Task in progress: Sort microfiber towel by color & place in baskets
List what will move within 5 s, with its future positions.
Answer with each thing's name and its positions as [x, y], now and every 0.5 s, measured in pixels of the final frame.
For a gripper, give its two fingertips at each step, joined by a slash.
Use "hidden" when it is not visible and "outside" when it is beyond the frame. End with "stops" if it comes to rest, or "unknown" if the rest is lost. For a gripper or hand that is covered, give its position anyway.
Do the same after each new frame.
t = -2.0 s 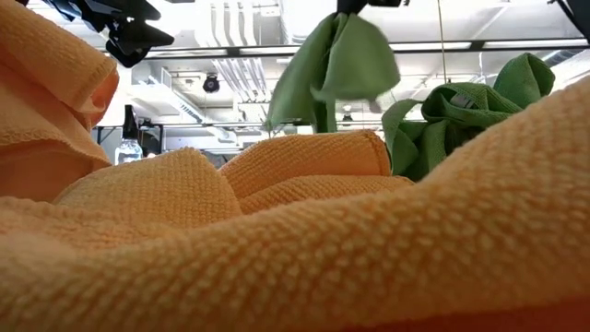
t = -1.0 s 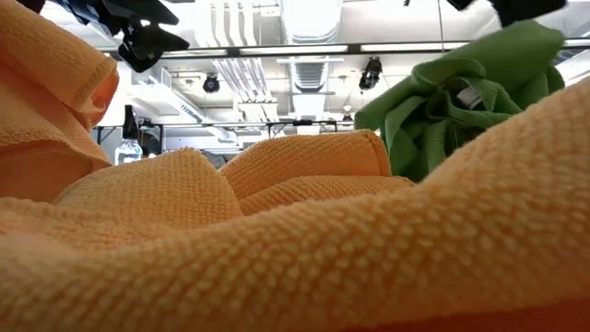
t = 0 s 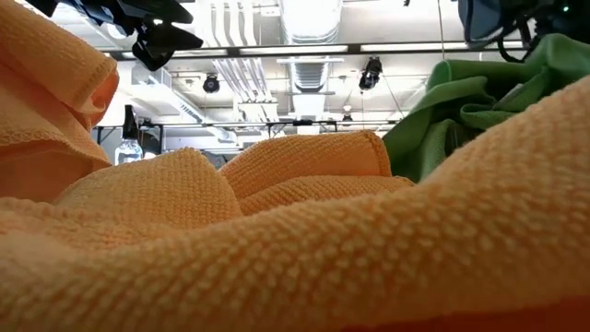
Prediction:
green microfiber towel: [505, 95] [501, 97] [497, 98] [493, 100] stops
robot's left gripper: [207, 37]/[201, 17] [209, 35]/[203, 14] [209, 35]/[203, 14] [209, 35]/[203, 14] [200, 35]/[191, 14] [170, 41]/[156, 22] [133, 23]/[116, 2] [125, 9]/outside [128, 14]/outside [132, 20]/outside [134, 27]/[117, 6]
robot's right gripper: outside outside outside [499, 46]/[507, 50] [389, 6]/[395, 14] [383, 55]/[390, 63] [380, 67]/[387, 74] [373, 74]/[381, 81] [365, 78]/[372, 84] stops

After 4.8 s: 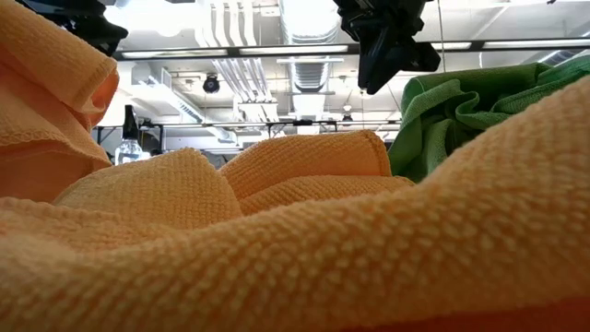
robot's left gripper: [135, 27]/[118, 6] [143, 41]/[133, 24] [141, 63]/[143, 54] [144, 67]/[144, 57] [151, 84]/[154, 78] [119, 111]/[116, 98] [76, 126]/[71, 116] [56, 141]/[50, 128] [54, 147]/[46, 132] [48, 166]/[37, 152] [67, 179]/[62, 171]

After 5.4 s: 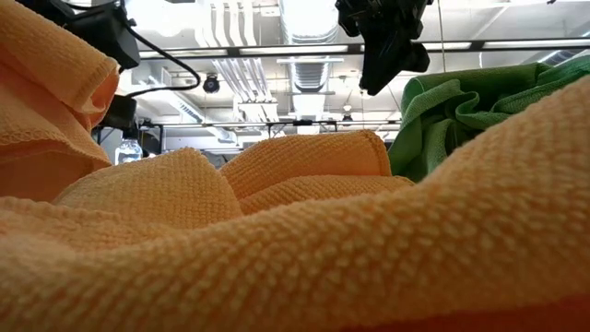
green microfiber towel: hidden hidden [137, 161] [189, 131] [241, 100] [250, 92] [248, 90] [244, 95] stops
robot's left gripper: [82, 186]/[80, 180] [98, 181]/[97, 178] [157, 105]/[157, 105] [225, 11]/[225, 11] [266, 19]/[266, 19] [273, 4]/[273, 4] [273, 4]/[273, 4] [270, 12]/[270, 12] [262, 29]/[262, 29] stops
robot's right gripper: [367, 82]/[372, 88] [368, 82]/[372, 88] [368, 82]/[372, 88] [323, 58]/[327, 65] [299, 43]/[303, 50] [288, 32]/[293, 41] [271, 29]/[282, 46] [271, 35]/[281, 52] [273, 42]/[284, 57] [275, 47]/[286, 61] [271, 41]/[282, 56]

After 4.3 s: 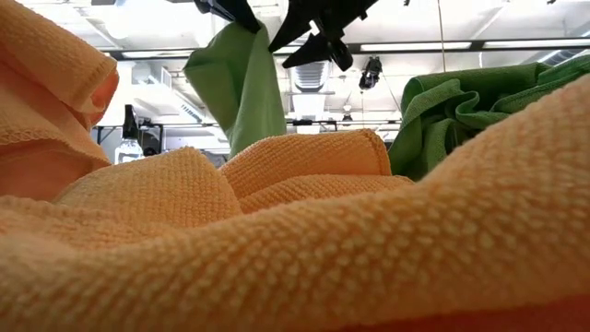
green microfiber towel: [242, 101] [242, 100] [242, 99] [248, 95] [254, 92] [257, 90] [256, 90] [255, 89] [255, 88] [263, 93] [289, 111]
robot's left gripper: [261, 31]/[261, 31] [264, 29]/[264, 29] [263, 30]/[263, 30] [263, 31]/[263, 31] [267, 32]/[267, 32] [281, 14]/[281, 14] [281, 13]/[281, 13] [281, 12]/[281, 12] [280, 12]/[280, 12] [280, 8]/outside [241, 21]/[242, 8]
robot's right gripper: [275, 48]/[287, 62] [271, 39]/[281, 55] [275, 38]/[285, 53] [283, 38]/[293, 52] [280, 32]/[290, 49] [274, 42]/[285, 58] [269, 35]/[279, 51] [273, 41]/[275, 44] [274, 43]/[274, 43] [274, 43]/[275, 43] [299, 74]/[300, 75]

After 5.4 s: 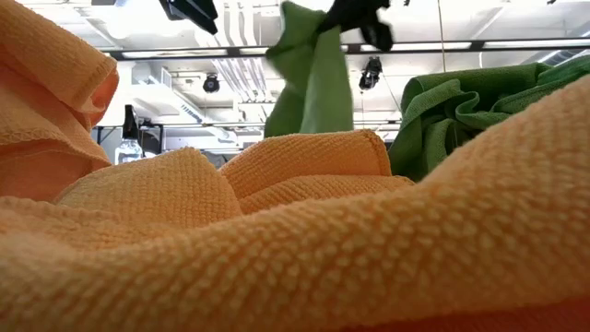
green microfiber towel: [493, 103] [493, 103] [495, 103] [499, 106] [502, 111] stops
green microfiber towel: [311, 92] [392, 94] [438, 94] [467, 89] [486, 93] [490, 93] [492, 91] [497, 86] stops
robot's left gripper: [220, 28]/[220, 16] [213, 46]/[213, 37] [205, 77]/[207, 69] [190, 68]/[194, 60] [189, 58]/[193, 48] [193, 57]/[198, 47] [193, 57]/[198, 46] [192, 57]/[197, 47] [188, 58]/[191, 47] [143, 78]/[141, 66] [109, 119]/[100, 106]
robot's right gripper: [321, 34]/[321, 34] [401, 28]/[402, 29] [487, 39]/[487, 39] [532, 17]/[533, 18] outside outside outside outside outside outside outside

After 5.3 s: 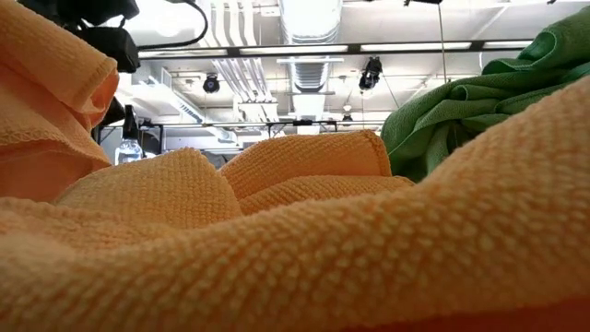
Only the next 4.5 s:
orange microfiber towel: hidden hidden hidden hidden hidden hidden hidden [173, 157] [162, 100] [138, 48]
robot's left gripper: [94, 128]/[80, 113] [138, 125]/[131, 115] [126, 172]/[124, 166] [117, 193]/[115, 188] [106, 217]/[104, 212] [112, 217]/[112, 213] [112, 215]/[112, 215] [160, 151]/[160, 150] [182, 54]/[182, 54] outside
robot's right gripper: outside [353, 8]/[359, 20] [348, 26]/[353, 35] [348, 29]/[352, 37] [348, 28]/[353, 36] [349, 29]/[353, 37] [349, 29]/[353, 37] [349, 29]/[353, 37] [349, 29]/[353, 37] [353, 32]/[356, 39]

